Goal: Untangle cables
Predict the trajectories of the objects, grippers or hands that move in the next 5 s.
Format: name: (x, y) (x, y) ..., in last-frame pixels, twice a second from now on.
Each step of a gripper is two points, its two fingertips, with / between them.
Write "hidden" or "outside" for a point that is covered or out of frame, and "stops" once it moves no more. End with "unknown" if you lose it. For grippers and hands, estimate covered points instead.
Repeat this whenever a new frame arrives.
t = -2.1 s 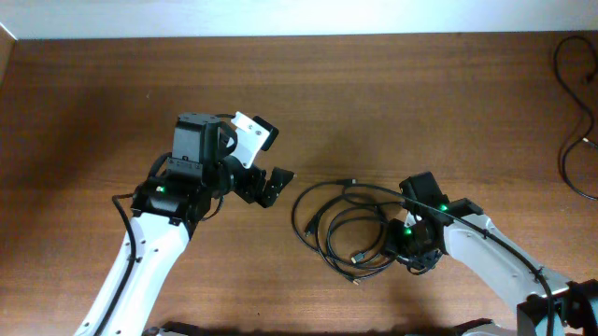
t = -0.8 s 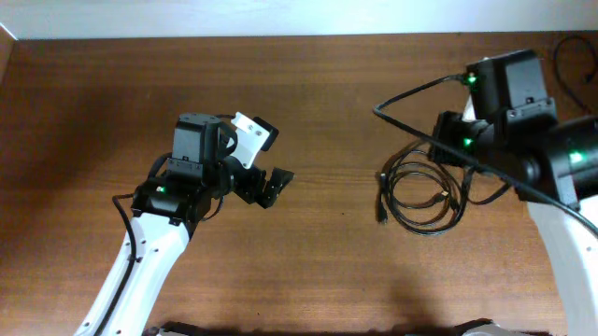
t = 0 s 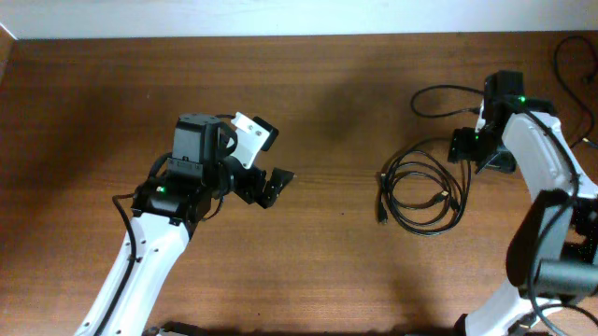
long black cable: (423, 185) (423, 186) (421, 184) (433, 166) (458, 105) (460, 106) (460, 106) (435, 109) (408, 105) (386, 98) (353, 99)
short coiled black cable: (422, 194) (422, 195) (420, 195) (417, 193) (421, 183) (421, 183) (421, 183) (421, 183) (417, 186) (410, 191) (403, 195)
robot's left gripper: (255, 149)/(291, 175) (255, 149)/(291, 175) (255, 149)/(291, 175) (255, 149)/(291, 176) (255, 149)/(291, 176) (255, 149)/(291, 176) (257, 149)/(293, 176) (336, 105)/(358, 144) (352, 108)/(366, 140) (349, 107)/(349, 107) (310, 75)/(310, 75)
robot's right gripper: (455, 156)/(491, 164) (450, 164)/(470, 168) (456, 160)/(464, 162) (486, 123)/(486, 123) (530, 37)/(530, 37) (530, 37)/(530, 37) (530, 37)/(530, 37) (495, 42)/(495, 42) (407, 76)/(407, 76) (444, 56)/(444, 55) (381, 106)/(381, 106)

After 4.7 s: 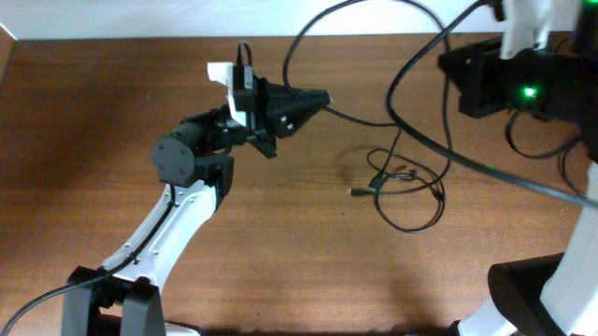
long black cable: (378, 95) (340, 101) (332, 104) (335, 108) (349, 109) (380, 96) (406, 85) (454, 75) (502, 65) (507, 75) (500, 90)
short coiled black cable: (407, 193) (400, 195) (396, 197) (389, 199) (383, 200) (381, 201) (375, 202) stops
robot's left gripper: (329, 100)/(329, 100) (307, 70)/(307, 70) (327, 90)/(327, 90) (323, 84)/(323, 84) (317, 61)/(316, 97) (319, 95)/(317, 130) (323, 121)/(315, 159) (323, 127)/(313, 168) stops
robot's right gripper: (442, 59)/(443, 59) (366, 116)/(366, 115) (361, 112)/(362, 109) (355, 111)/(357, 102) (345, 113)/(345, 113) (411, 73)/(411, 73) (461, 48)/(462, 48) (564, 37)/(565, 37) (560, 8)/(560, 8) (541, 81)/(558, 94) (518, 65)/(546, 78)

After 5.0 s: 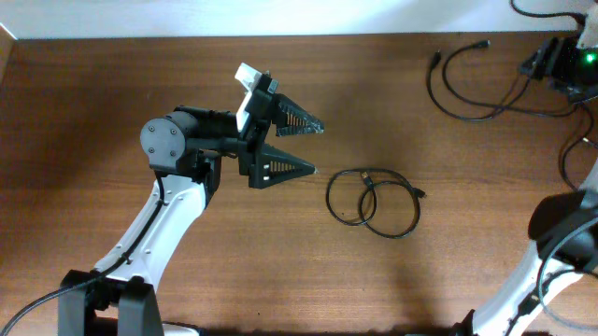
short coiled black cable: (375, 202) (375, 202) (375, 201) (389, 191) (448, 187) (505, 195) (519, 200) stops
robot's left gripper: (323, 128)/(313, 169) (323, 127)/(313, 169) (323, 127)/(313, 169) (323, 127)/(313, 169) (323, 127)/(313, 169) (323, 127)/(313, 169) (323, 128)/(313, 169) (323, 127)/(313, 169) (323, 127)/(313, 169) (313, 127)/(304, 179) (252, 189)/(284, 226)
robot's right gripper: (518, 65)/(546, 78) (408, 141)/(440, 137) (370, 194)/(397, 186) (385, 187)/(419, 176) (455, 180)/(492, 191) (525, 197)/(556, 226) (496, 135)/(548, 148) (447, 152)/(498, 151) stops

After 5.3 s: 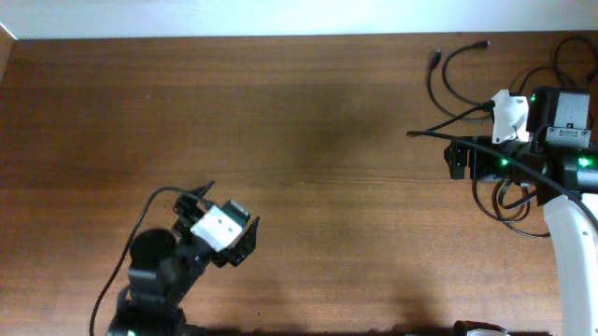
robot's left gripper: (215, 183)/(256, 217) (207, 192)/(250, 217) (198, 196)/(242, 218) stops
robot's right gripper: (446, 153)/(497, 152) (446, 153)/(497, 152) (446, 153)/(497, 152) (446, 153)/(497, 152) (446, 153)/(497, 151) (456, 124)/(512, 118) (454, 133)/(514, 121) (431, 193)/(484, 182) (425, 206)/(473, 197) stops

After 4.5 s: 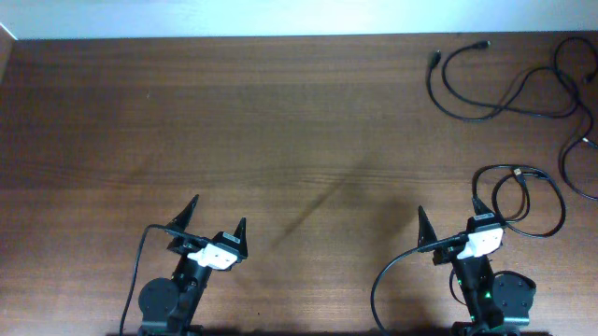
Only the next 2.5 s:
robot's left gripper: (198, 196)/(242, 218) (198, 196)/(242, 218) (201, 196)/(244, 219) (150, 209)/(201, 201) stops

